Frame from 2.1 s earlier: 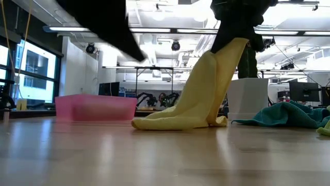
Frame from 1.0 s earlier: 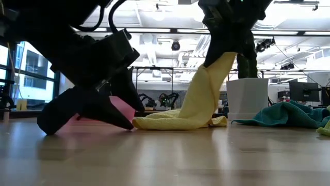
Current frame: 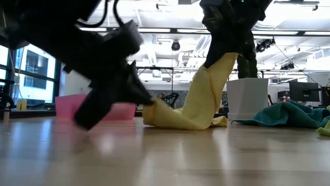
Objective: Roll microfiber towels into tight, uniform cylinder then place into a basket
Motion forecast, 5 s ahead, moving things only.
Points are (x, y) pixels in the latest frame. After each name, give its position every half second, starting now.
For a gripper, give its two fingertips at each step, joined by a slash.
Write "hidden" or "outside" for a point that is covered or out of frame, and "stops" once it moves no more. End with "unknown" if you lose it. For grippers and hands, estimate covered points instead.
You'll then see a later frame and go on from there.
yellow microfiber towel: (196, 102) (178, 82) (176, 98) (174, 115) (167, 117) (167, 117) (166, 116) (166, 117) (165, 117) (164, 114) (161, 105)
robot's left gripper: (156, 92)/(155, 93) (154, 14)/(154, 14) (107, 119)/(107, 119) (112, 110)/(113, 110) (137, 79)/(136, 78) (138, 92)/(134, 99) (138, 86)/(137, 88) (130, 94)/(130, 95) (122, 102)/(119, 108) (123, 99)/(123, 104) (134, 87)/(134, 87)
robot's right gripper: (206, 67)/(206, 67) (210, 62)/(210, 62) (213, 89)/(213, 89) (213, 100)/(213, 100) (229, 87)/(225, 87) (236, 92)/(230, 91) (236, 92)/(231, 92) (235, 92)/(230, 91) (235, 92)/(230, 91) (235, 92)/(230, 91) (215, 82)/(211, 82)

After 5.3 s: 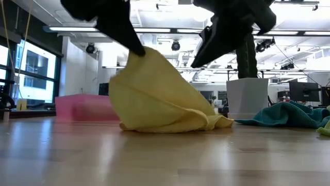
yellow microfiber towel: (159, 100) (162, 91) (162, 90) (162, 92) (161, 92) (160, 91) (163, 89) (160, 72) (162, 63) (165, 58) (162, 57)
robot's left gripper: (147, 44)/(147, 44) (152, 8)/(152, 8) (137, 17)/(137, 17) (136, 18)/(136, 18) (135, 19)/(135, 19) (134, 18)/(134, 18) (137, 16)/(137, 16) outside outside outside outside
robot's right gripper: (196, 66)/(193, 66) (196, 98)/(192, 95) (224, 85)/(219, 83) (237, 97)/(232, 94) (238, 110)/(232, 103) (232, 115)/(229, 108) (233, 102)/(233, 102) (222, 43)/(222, 43) (218, 17)/(218, 17) (221, 16)/(221, 16) (219, 19)/(219, 19)

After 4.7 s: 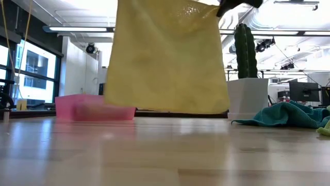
yellow microfiber towel: (166, 56) (161, 70) (160, 91) (161, 95) (156, 102) (142, 110) (139, 112) stops
robot's left gripper: outside outside (91, 36)/(91, 36) (103, 29)/(103, 29) (79, 45)/(79, 45) (79, 48)/(79, 48) (77, 46)/(77, 46) stops
robot's right gripper: (218, 16)/(218, 16) (228, 33)/(228, 33) (281, 69)/(281, 69) (279, 92)/(279, 92) (267, 66)/(264, 67) (269, 65)/(259, 67) (246, 96)/(239, 100) (247, 107)/(245, 117) (242, 109)/(241, 118) (245, 119)/(244, 129) (258, 108)/(254, 123)

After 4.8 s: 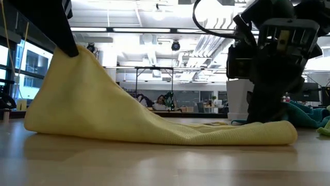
yellow microfiber towel: (139, 114) (141, 114) (142, 113) (146, 112) (151, 111) (150, 115) (151, 119) (151, 120) (153, 123) (157, 124) (162, 126)
robot's left gripper: (78, 44)/(78, 44) (78, 44)/(78, 44) (79, 44)/(79, 44) (90, 44)/(90, 44) (105, 55)/(105, 55) (108, 72)/(108, 72) (106, 88)/(106, 88) (104, 91)/(104, 91) (103, 91)/(104, 93) (99, 94)/(102, 98) (103, 116)/(106, 120)
robot's right gripper: (252, 114)/(250, 127) (256, 111)/(252, 124) (248, 120)/(248, 121) (236, 85)/(236, 85) (227, 96)/(227, 96) (220, 102)/(220, 102) (215, 106)/(216, 107) (213, 109)/(214, 111) (215, 124)/(217, 125) (217, 125)/(216, 124) (213, 104)/(214, 105)

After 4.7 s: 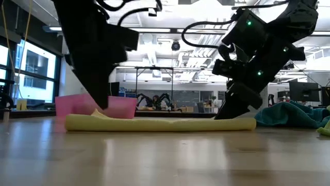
yellow microfiber towel: (160, 123) (163, 127) (167, 130) (170, 134) (166, 137) (180, 131) (187, 128) (188, 127) (188, 127) (190, 127) (193, 127)
robot's left gripper: (104, 96)/(108, 99) (103, 118)/(107, 122) (170, 100)/(180, 87) (181, 96)/(186, 88) (127, 122)/(121, 123) (181, 95)/(186, 87) (175, 95)/(176, 89) (133, 116)/(119, 121) (138, 109)/(124, 119) (155, 112)/(141, 123) (155, 117)/(144, 128)
robot's right gripper: (214, 123)/(215, 121) (227, 108)/(227, 112) (222, 119)/(224, 116) (214, 110)/(215, 111) (227, 93)/(224, 95) (207, 126)/(209, 121) (208, 105)/(208, 102) (254, 115)/(240, 109) (260, 122)/(239, 114) (245, 134)/(224, 120) (265, 133)/(238, 117)

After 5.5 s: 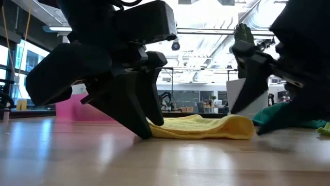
yellow microfiber towel: (195, 128) (196, 128) (191, 129) (188, 127) (186, 125) (181, 122) (175, 122) (172, 124) stops
robot's left gripper: (160, 117)/(149, 127) (160, 117)/(150, 126) (152, 124)/(151, 125) (152, 110)/(152, 110) (150, 111)/(150, 111) (146, 99)/(147, 99) (140, 105)/(140, 105) (135, 118)/(135, 118) stops
robot's right gripper: (256, 132)/(233, 114) (254, 138)/(238, 124) (252, 137)/(252, 137) (252, 131)/(252, 131) (235, 110)/(235, 110) (222, 113)/(222, 113) (217, 114)/(217, 114) (213, 97)/(211, 100) (208, 72)/(203, 75) (217, 104)/(206, 102) (214, 109)/(203, 106)

